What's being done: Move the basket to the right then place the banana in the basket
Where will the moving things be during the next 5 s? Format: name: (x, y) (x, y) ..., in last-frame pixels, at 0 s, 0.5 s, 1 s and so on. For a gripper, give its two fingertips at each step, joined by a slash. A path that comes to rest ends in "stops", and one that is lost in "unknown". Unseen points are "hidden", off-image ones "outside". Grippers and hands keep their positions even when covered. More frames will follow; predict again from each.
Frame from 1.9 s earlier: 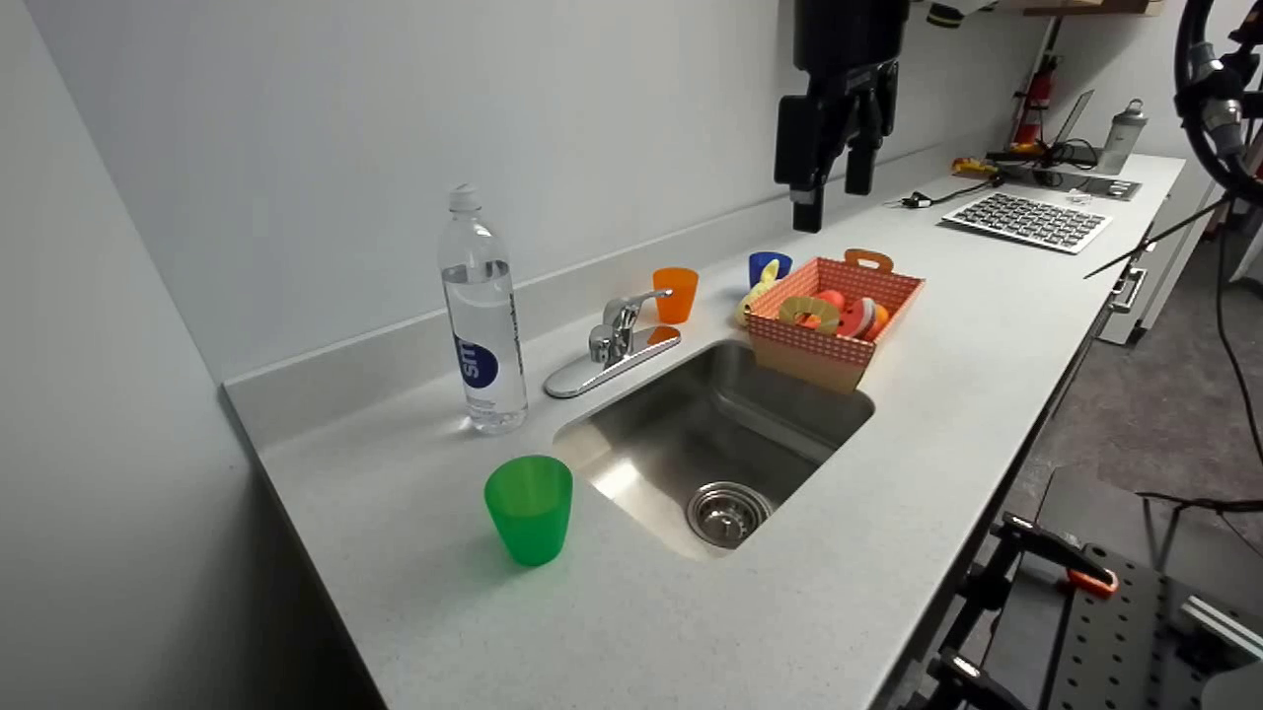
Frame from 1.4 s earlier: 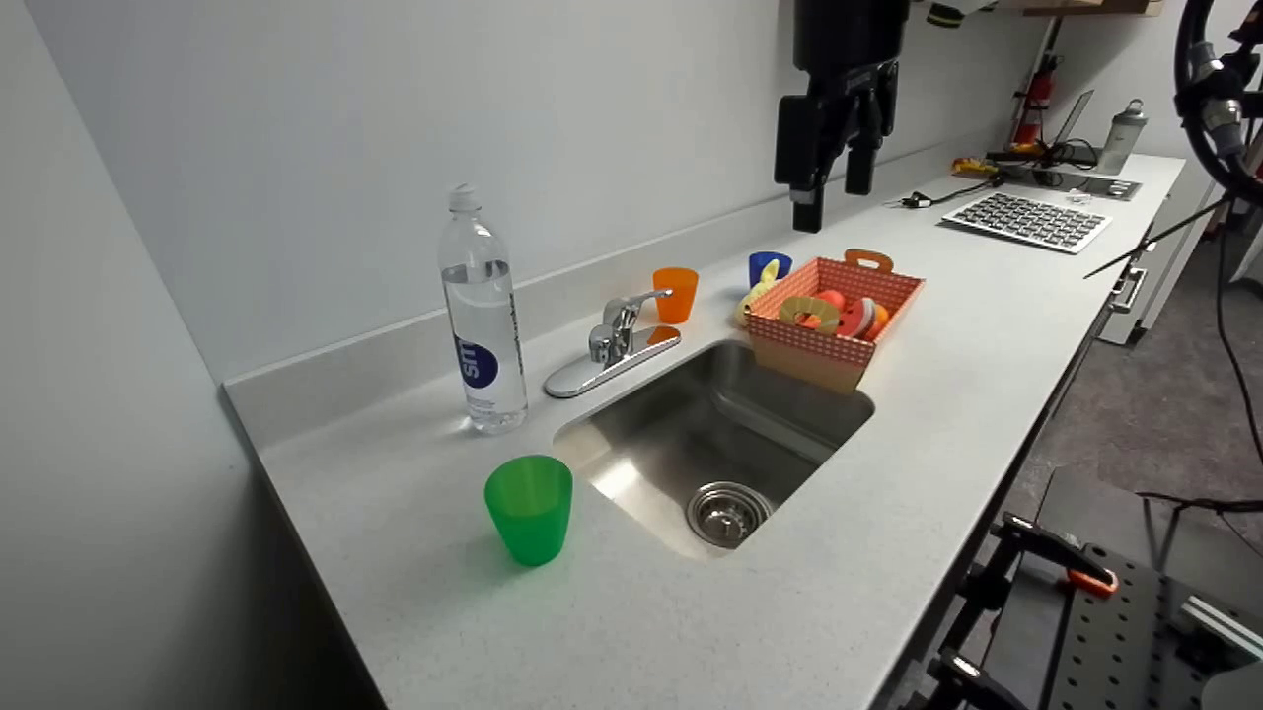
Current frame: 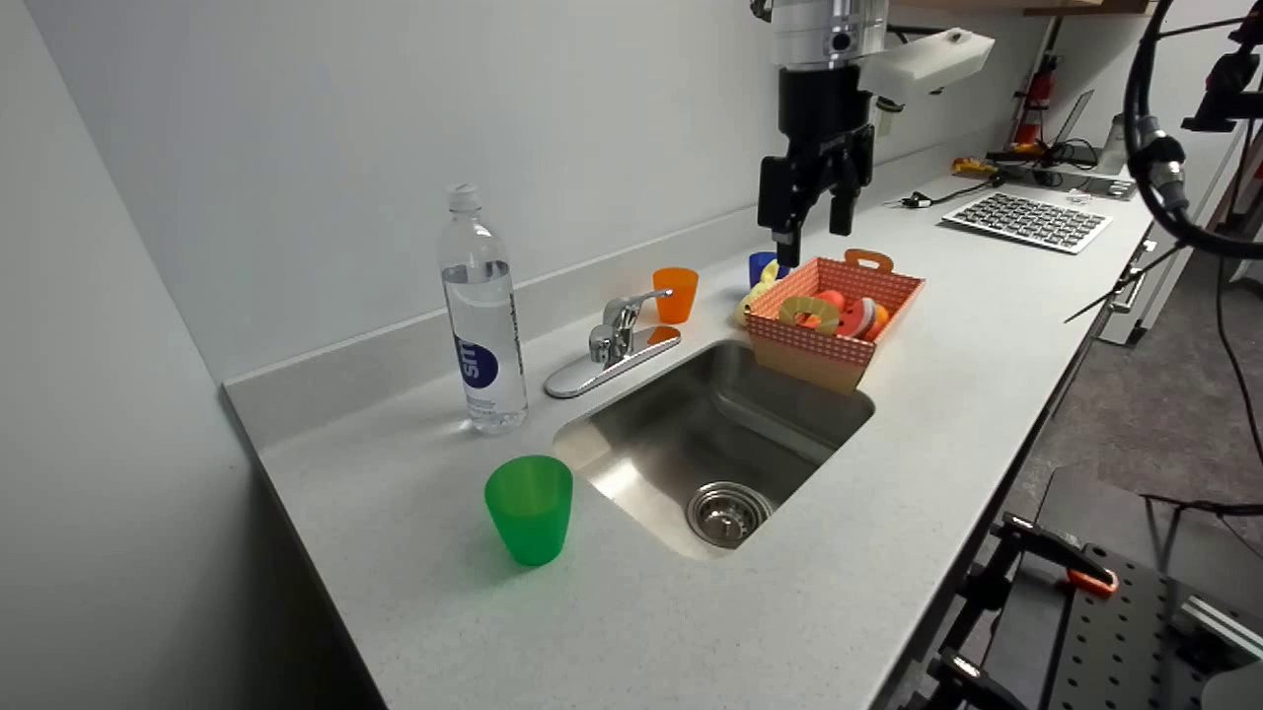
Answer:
red checkered basket: (831, 321) (831, 321) (831, 321) (831, 321) (831, 321) (872, 315) (919, 307) (945, 301) (938, 301) (927, 306) (918, 310)
gripper: (837, 233)/(789, 262) (839, 254)/(794, 283) (845, 276)/(803, 307) (850, 306)/(809, 339) (834, 312)/(815, 327) (837, 303)/(835, 305) (885, 291)/(883, 293) (908, 274)/(906, 275) (891, 278)/(889, 280) (880, 269)/(853, 283) (873, 233)/(817, 250)

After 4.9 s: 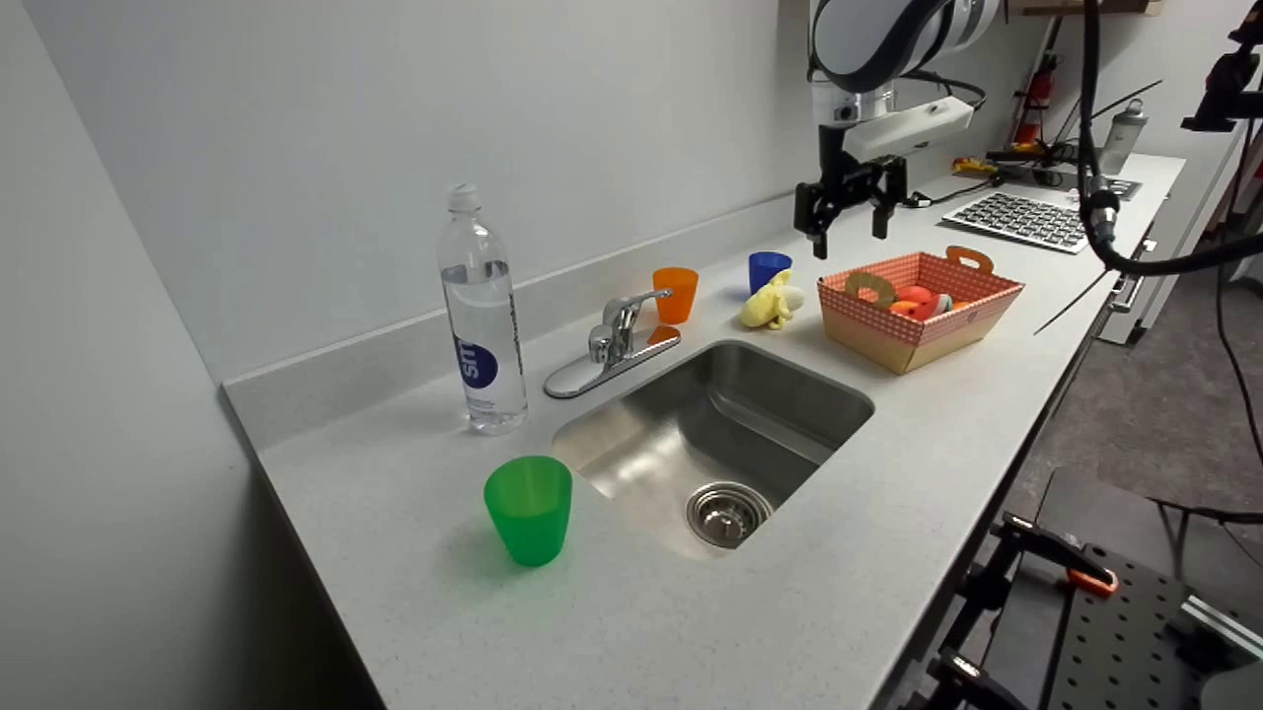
gripper: (876, 236)/(823, 256) (847, 218)/(784, 225) (839, 227)/(778, 228) (837, 235)/(779, 235) (824, 246)/(769, 246) (804, 250)/(749, 254) (812, 259)/(758, 267) (811, 285)/(760, 296) (801, 290)/(753, 301) (782, 297)/(762, 302) (772, 275)/(771, 275)

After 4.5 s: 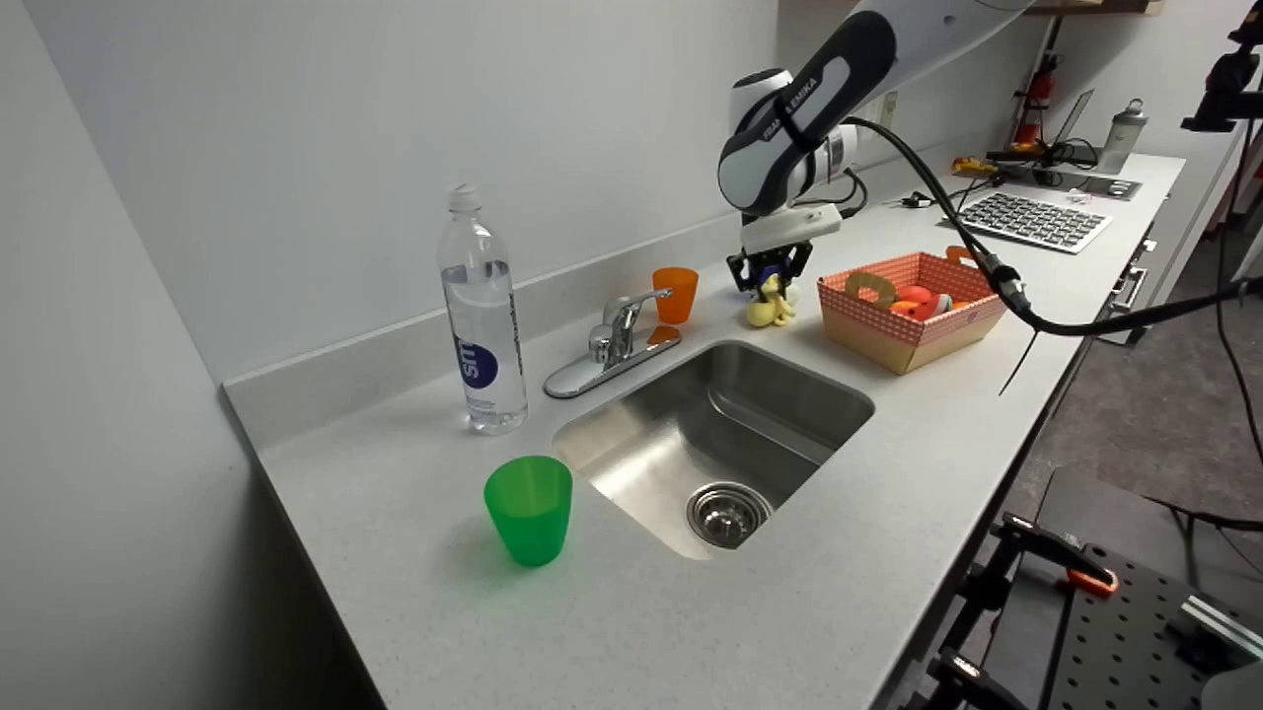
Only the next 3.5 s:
yellow plush banana: (768, 306) (770, 287) (777, 239) (798, 211) (866, 214) (885, 244) (896, 278) (902, 296)
gripper: (781, 297)/(763, 301) (772, 272)/(771, 272) (778, 223)/(777, 223) (800, 191)/(799, 191) (868, 192)/(867, 192) (931, 212)/(931, 212) (947, 221)/(921, 227) (949, 198)/(891, 212)

